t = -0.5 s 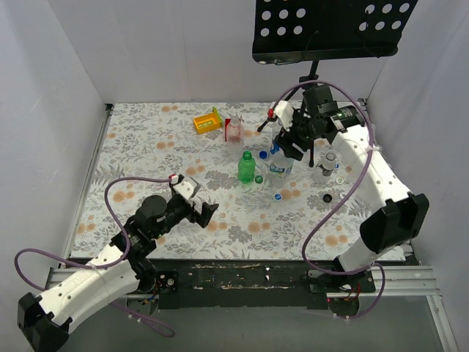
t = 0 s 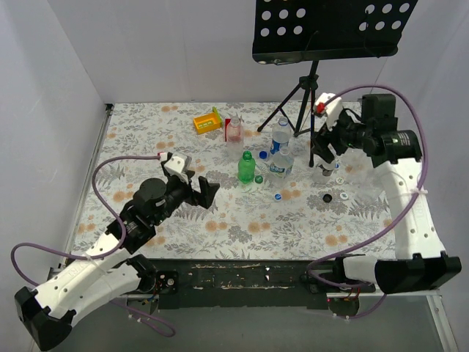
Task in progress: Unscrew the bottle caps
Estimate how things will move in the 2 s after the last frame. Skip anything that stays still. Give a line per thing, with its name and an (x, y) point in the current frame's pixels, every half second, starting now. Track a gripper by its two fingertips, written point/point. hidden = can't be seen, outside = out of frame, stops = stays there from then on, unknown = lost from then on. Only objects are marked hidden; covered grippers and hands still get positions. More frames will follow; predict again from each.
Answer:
robot's left gripper: (194, 172)/(219, 183) (176, 138)/(205, 140) (175, 128)/(205, 129) (170, 131)/(200, 132) (170, 133)/(200, 134)
robot's right gripper: (311, 150)/(325, 131) (333, 148)/(361, 135) (349, 141)/(380, 137) (355, 139)/(388, 136) (356, 138)/(390, 135)

